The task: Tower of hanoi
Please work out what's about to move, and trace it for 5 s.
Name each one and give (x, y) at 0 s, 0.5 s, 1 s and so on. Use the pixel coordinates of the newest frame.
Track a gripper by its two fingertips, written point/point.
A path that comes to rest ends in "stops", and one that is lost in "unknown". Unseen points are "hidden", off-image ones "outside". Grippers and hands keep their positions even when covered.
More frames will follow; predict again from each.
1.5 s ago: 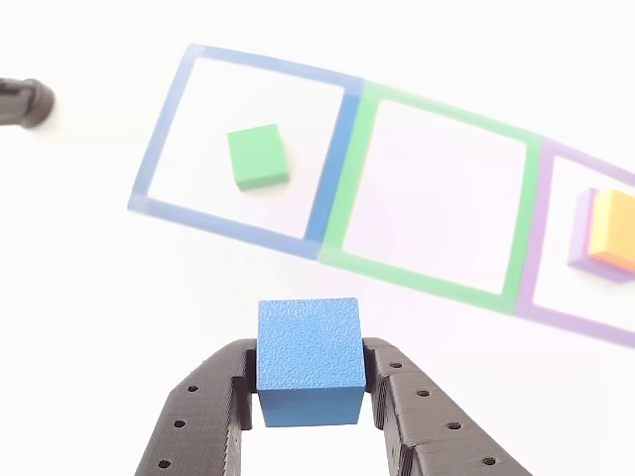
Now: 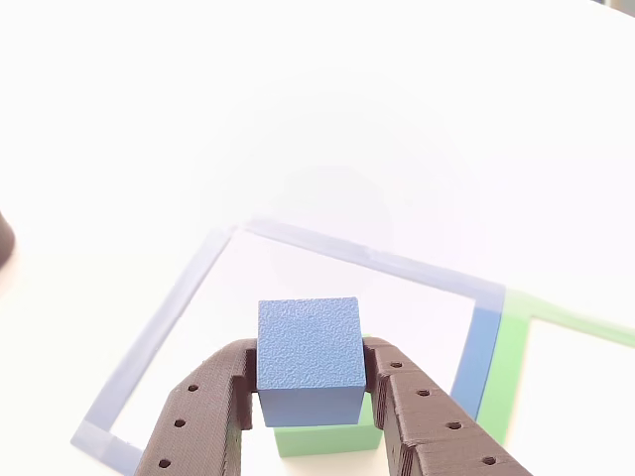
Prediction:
blue cube: (311, 361) (311, 361) (311, 361) (310, 366) (308, 389) (309, 420) hidden hidden (0, 359) hidden hidden
yellow block: hidden hidden hidden hidden hidden hidden hidden hidden (257, 178) (233, 227) (196, 295)
robot gripper: (248, 343)/(371, 342) (248, 343)/(371, 342) (248, 343)/(371, 342) (230, 344)/(371, 342) (141, 348)/(369, 342) (144, 349)/(369, 342) (206, 344)/(369, 342) (211, 344)/(369, 342) (216, 343)/(369, 342) (97, 357)/(369, 342) (22, 372)/(369, 342)

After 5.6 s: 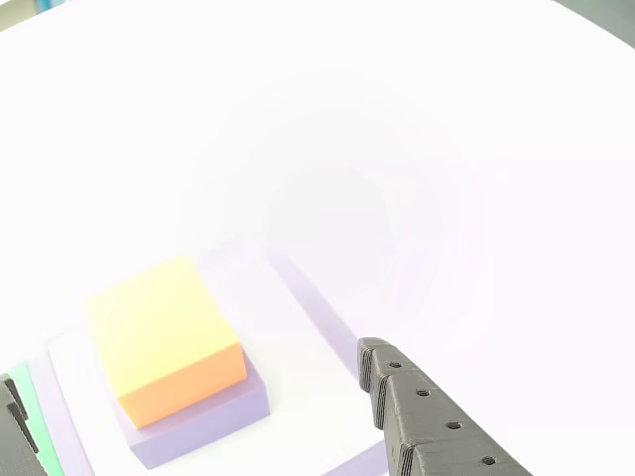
blue cube: hidden hidden hidden hidden hidden hidden hidden hidden hidden (41, 340) (74, 321)
yellow block: (166, 342) (187, 378) (234, 389) (241, 377) (245, 364) (261, 360) (272, 357) stops
robot gripper: (5, 377)/(369, 342) (5, 377)/(369, 342) (5, 377)/(369, 342) (28, 370)/(369, 342) (63, 361)/(369, 342) (124, 351)/(370, 342) (169, 344)/(370, 342) stops

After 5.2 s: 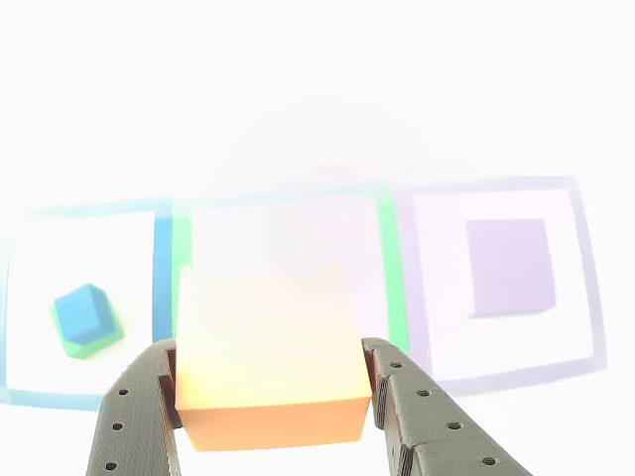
blue cube: (84, 314) (21, 348) (0, 352) hidden hidden hidden hidden (15, 419) (139, 328) (208, 265) (264, 239)
yellow block: (272, 357) (272, 357) (272, 357) (272, 357) (272, 357) (265, 366) (260, 415) (289, 450) (368, 360) (409, 306) (458, 297)
robot gripper: (169, 344)/(370, 342) (169, 344)/(370, 342) (169, 344)/(370, 342) (169, 344)/(370, 342) (169, 344)/(370, 342) (146, 346)/(370, 342) (115, 350)/(369, 342) (184, 345)/(369, 342) (286, 345)/(369, 342) (303, 345)/(369, 342) (304, 345)/(369, 342)

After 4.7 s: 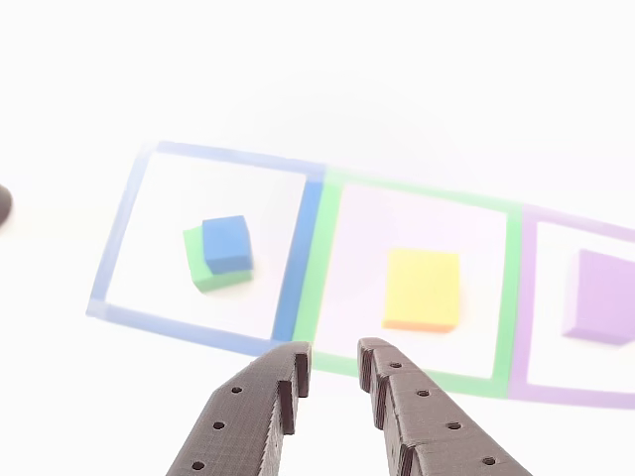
blue cube: (227, 244) (277, 248) (267, 296) (222, 347) (213, 349) (250, 372) (278, 373) (293, 374) (298, 373) (311, 372) (311, 372)
yellow block: (422, 290) (482, 315) (516, 373) (524, 425) (549, 437) (594, 469) (625, 473) (633, 474) (633, 474) (633, 474) hidden
robot gripper: (304, 345)/(369, 342) (244, 345)/(369, 342) (121, 350)/(369, 342) (69, 358)/(369, 342) (69, 358)/(369, 342) (69, 358)/(369, 342) (75, 357)/(369, 342) (126, 349)/(369, 342) (198, 344)/(370, 342) (248, 343)/(371, 342) (248, 343)/(371, 342)

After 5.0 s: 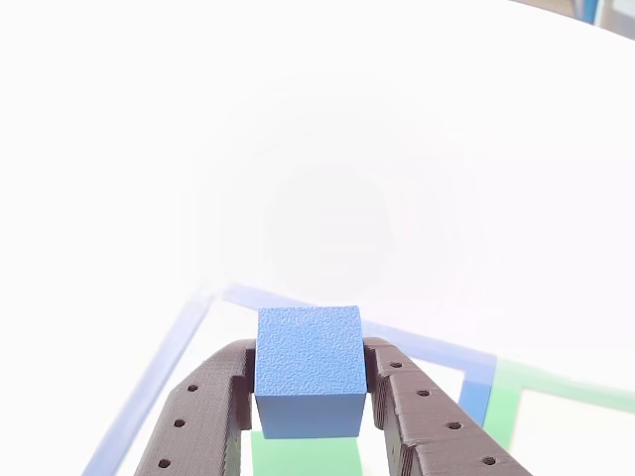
yellow block: hidden (454, 474) (306, 362) (197, 297) (121, 349) (45, 438) (35, 474) (10, 474) hidden hidden hidden
robot gripper: (248, 343)/(371, 342) (248, 343)/(371, 342) (248, 343)/(371, 342) (248, 343)/(371, 342) (248, 343)/(371, 342) (248, 343)/(371, 342) (248, 343)/(371, 342) (248, 343)/(371, 342) (248, 343)/(371, 342) (244, 343)/(371, 342) (226, 342)/(369, 342)

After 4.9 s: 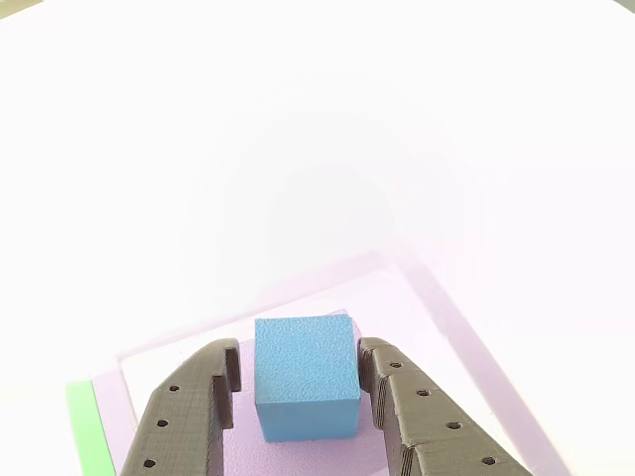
blue cube: (307, 378) (309, 403) (364, 387) (496, 312) (629, 236) hidden hidden hidden hidden hidden hidden
yellow block: hidden hidden hidden hidden (429, 226) (499, 261) (506, 368) (547, 408) (589, 448) (613, 467) (625, 472)
robot gripper: (230, 342)/(369, 342) (210, 343)/(369, 342) (216, 345)/(369, 342) (262, 346)/(369, 342) (309, 347)/(369, 342) (254, 343)/(369, 342) (78, 357)/(369, 342) (54, 363)/(369, 342) (30, 369)/(369, 342) (17, 373)/(369, 342) (13, 375)/(369, 342)

